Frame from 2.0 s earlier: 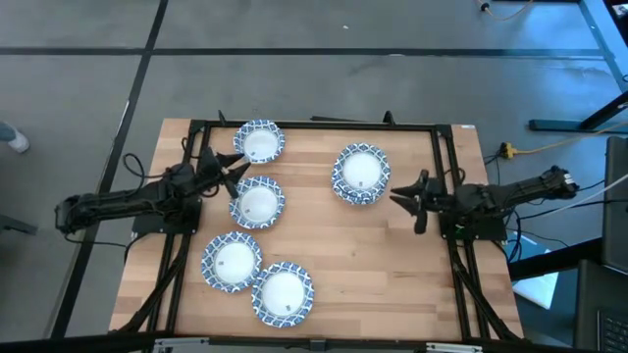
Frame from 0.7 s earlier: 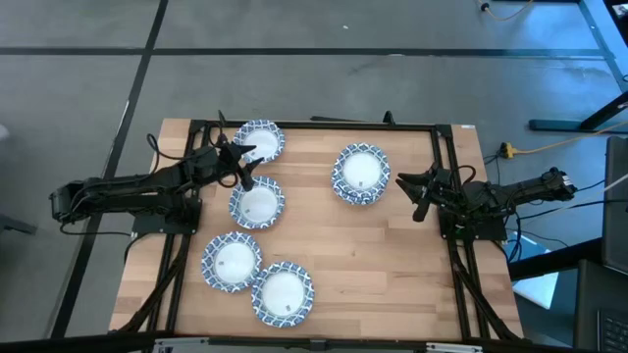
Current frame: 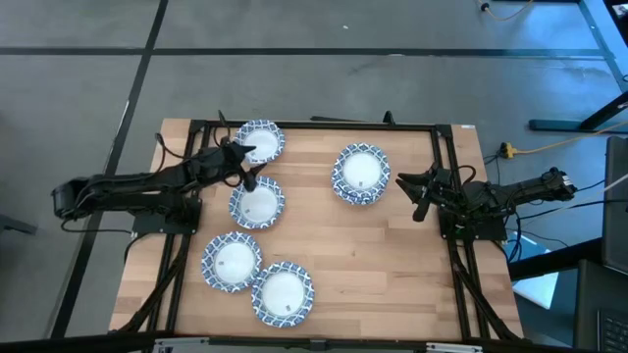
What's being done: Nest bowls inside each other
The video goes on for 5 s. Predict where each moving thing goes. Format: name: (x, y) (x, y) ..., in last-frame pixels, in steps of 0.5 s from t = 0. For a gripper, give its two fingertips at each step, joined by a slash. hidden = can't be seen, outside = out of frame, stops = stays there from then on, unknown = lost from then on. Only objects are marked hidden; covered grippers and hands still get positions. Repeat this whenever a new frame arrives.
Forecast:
blue patterned paper bowl: (259, 141) (259, 141) (260, 141) (260, 141) (259, 140) (259, 140) (257, 139) (251, 138) (251, 139) (274, 130) (311, 139)
robot's left gripper: (256, 147)/(267, 162) (256, 151)/(266, 167) (250, 152)/(259, 166) (251, 152)/(257, 165) (249, 151)/(255, 164) (249, 153)/(254, 164) (249, 156)/(253, 163) (256, 154)/(259, 159) (260, 154)/(260, 155) (277, 144)/(277, 144) (309, 154)/(309, 154)

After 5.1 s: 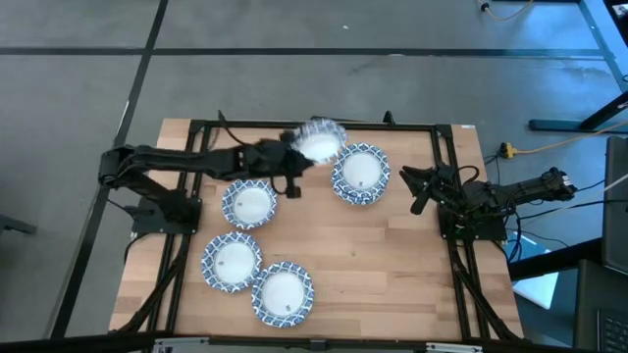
blue patterned paper bowl: (319, 142) (360, 162) (363, 174) (361, 172) (361, 166) (361, 159) stops
blue patterned paper bowl: (360, 174) (360, 174) (360, 175) (359, 173) (359, 168) (360, 161) stops
robot's left gripper: (316, 162)/(316, 162) (356, 179)/(356, 179) (361, 188)/(361, 188) (360, 184)/(360, 187) (357, 169)/(358, 181) (356, 162)/(358, 174) (361, 168)/(363, 180) (335, 171)/(336, 183) (308, 201)/(309, 212) (280, 207)/(286, 217) (267, 208)/(273, 217)

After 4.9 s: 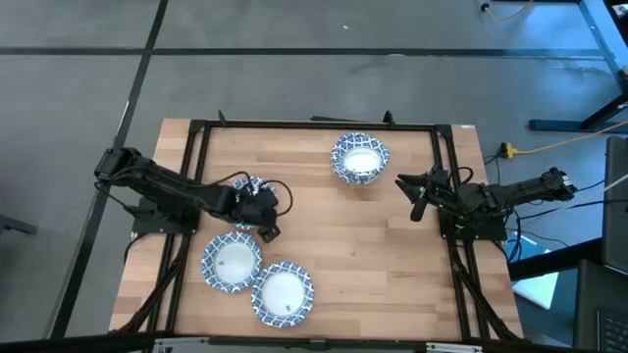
blue patterned paper bowl: (249, 203) (249, 202) (249, 201) (264, 185) (287, 161) (311, 136) (359, 160) (359, 167) (360, 163) (357, 158) (357, 157)
robot's left gripper: (270, 206)/(276, 216) (266, 213)/(272, 222) (263, 211)/(269, 220) (265, 212)/(266, 214) (286, 195)/(286, 195) (316, 158)/(316, 158) (352, 180)/(352, 180) (359, 186)/(359, 186) (359, 178)/(359, 178) stops

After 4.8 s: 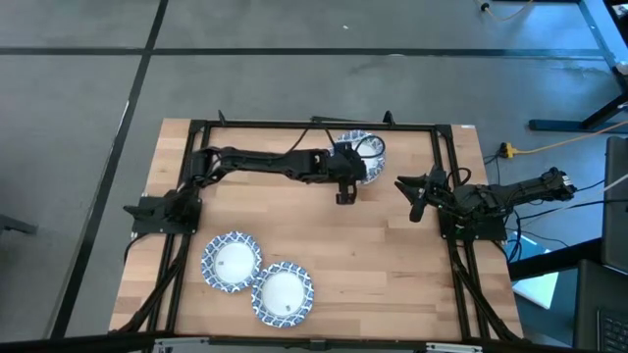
blue patterned paper bowl: (232, 262) (232, 262) (232, 262) (232, 262) (232, 262) (232, 262) (232, 262) (231, 262) (231, 263) (232, 260) (250, 247)
robot's left gripper: (359, 172)/(359, 172) (358, 173)/(358, 174) (360, 170)/(361, 178) (358, 155)/(359, 165) (334, 157)/(336, 167) (283, 188)/(284, 198) (255, 222)/(253, 232) (248, 225)/(245, 234) (250, 231)/(246, 240) (250, 235)/(248, 241) (254, 225)/(254, 226)

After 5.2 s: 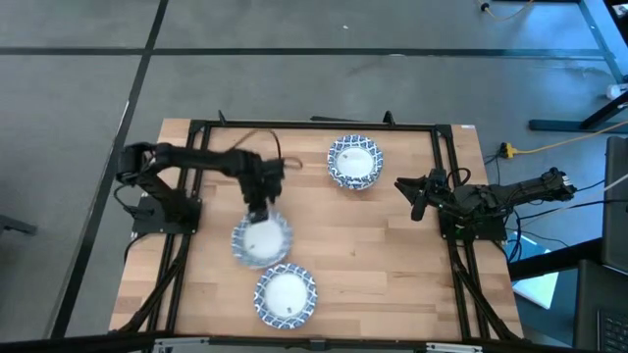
blue patterned paper bowl: (261, 239) (313, 187) (350, 150) (355, 147) (356, 152) (355, 155) (354, 158) stops
robot's left gripper: (263, 214)/(263, 214) (306, 147)/(306, 147) (337, 134)/(337, 134) (337, 135)/(337, 135) (338, 139)/(338, 139) (334, 144)/(334, 144) (334, 144)/(336, 144) (333, 130)/(340, 133) (338, 119)/(342, 126) (319, 135)/(320, 144) (306, 172)/(305, 181)

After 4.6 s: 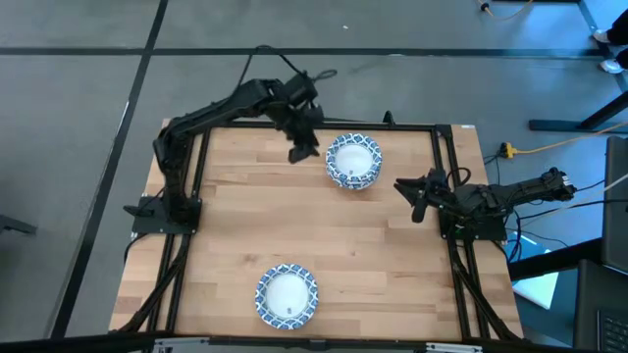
blue patterned paper bowl: (286, 296) (286, 296) (286, 296) (286, 296) (286, 296) (286, 296) (286, 296) (286, 296) (301, 277) (345, 178) (364, 145)
robot's left gripper: (317, 146)/(317, 155) (298, 179)/(297, 187) (265, 232)/(264, 238) (269, 246)/(266, 254) (265, 254)/(265, 261) (274, 262)/(274, 269) (278, 267)/(278, 274) (278, 269)/(278, 272) (292, 251)/(292, 251) (323, 163)/(323, 163) (341, 133)/(341, 133)

